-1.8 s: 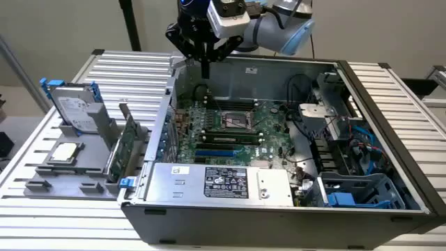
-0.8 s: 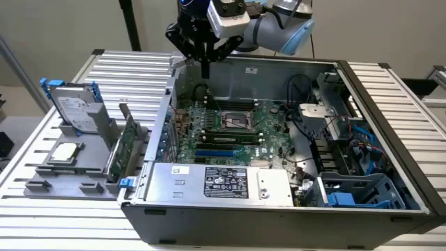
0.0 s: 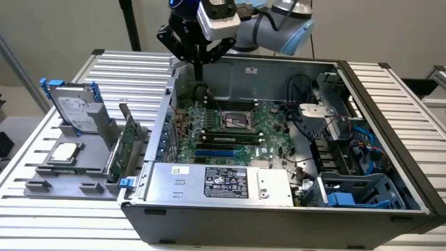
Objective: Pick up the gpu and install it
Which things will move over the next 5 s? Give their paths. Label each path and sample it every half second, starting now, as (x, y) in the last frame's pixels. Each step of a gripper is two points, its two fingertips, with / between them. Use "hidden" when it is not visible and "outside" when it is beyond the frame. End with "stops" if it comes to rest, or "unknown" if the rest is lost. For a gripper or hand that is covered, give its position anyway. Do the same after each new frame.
gripper: (199, 78)/(199, 78) (186, 80)/(186, 80) (170, 83)/(170, 83) (155, 85)/(155, 85) (140, 87)/(140, 87) (128, 89)/(128, 89) (114, 91)/(114, 91) (103, 94)/(103, 94) stops

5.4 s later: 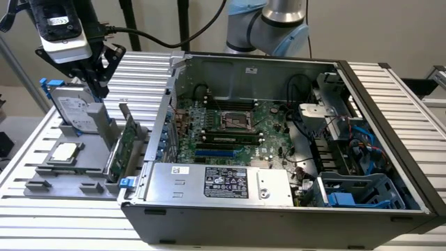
gripper: (123, 91)/(76, 89) (123, 91)/(75, 89) (124, 96)/(77, 93) (125, 100)/(78, 98) (126, 105)/(80, 102) (127, 109)/(81, 106) (127, 115)/(82, 112) (127, 120)/(82, 118) (128, 126)/(83, 123) (128, 130)/(85, 128) (130, 133)/(86, 131)

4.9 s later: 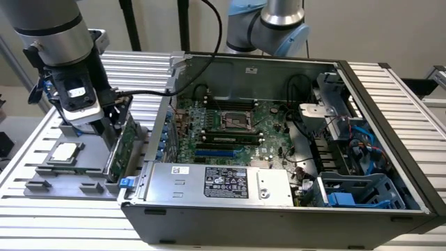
gripper: (129, 133)/(86, 130) (131, 137)/(88, 134) (132, 139)/(90, 136) (134, 140)/(93, 138) (135, 142)/(95, 140) (136, 145)/(97, 142) (136, 145)/(97, 142) (136, 145)/(97, 142) (119, 147)/(118, 147) stops

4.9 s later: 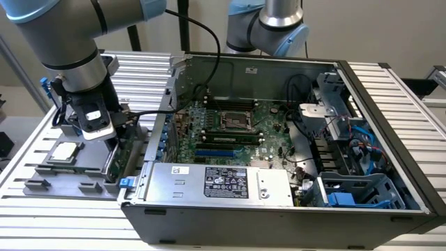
green and black graphics card: (121, 145) (121, 145) (121, 145) (121, 145) (120, 145) (120, 145) (118, 142) (115, 137) (111, 131) (108, 125) (106, 116)
gripper: (118, 147)/(118, 147) (118, 147)/(118, 147) (118, 147)/(118, 147) (118, 148)/(118, 148) (118, 148)/(118, 148) (118, 147)/(118, 147) (116, 143)/(116, 143) (113, 136)/(113, 136) (109, 128)/(109, 128) (106, 117)/(106, 117) (103, 108)/(103, 108)

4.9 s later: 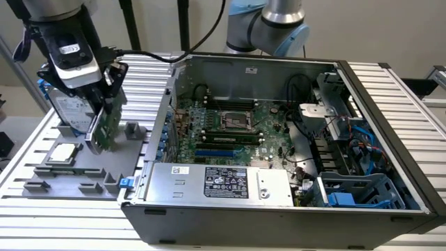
green and black graphics card: (106, 118) (106, 108) (112, 98) (122, 86) (136, 86) (151, 85) (165, 84) (181, 85) (200, 89) (214, 93) (231, 98)
gripper: (104, 110)/(104, 110) (103, 101)/(103, 101) (111, 87)/(111, 87) (122, 74)/(122, 74) (133, 65)/(133, 65) (149, 65)/(149, 65) (167, 68)/(167, 68) (185, 72)/(185, 72) (201, 77)/(201, 77) (216, 82)/(216, 82) (232, 85)/(232, 85)

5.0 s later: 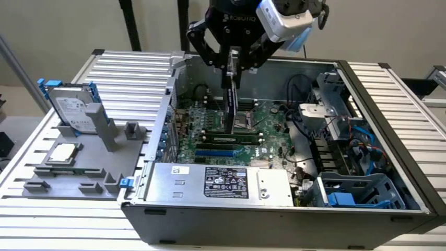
green and black graphics card: (231, 98) (239, 100) (245, 102) stops
gripper: (232, 85)/(232, 85) (243, 86)/(243, 86) (244, 88)/(244, 88) (244, 88)/(244, 88) (244, 88)/(244, 88) (244, 88)/(244, 88) (244, 88)/(244, 88) (244, 89)/(244, 89) (243, 91)/(243, 91) stops

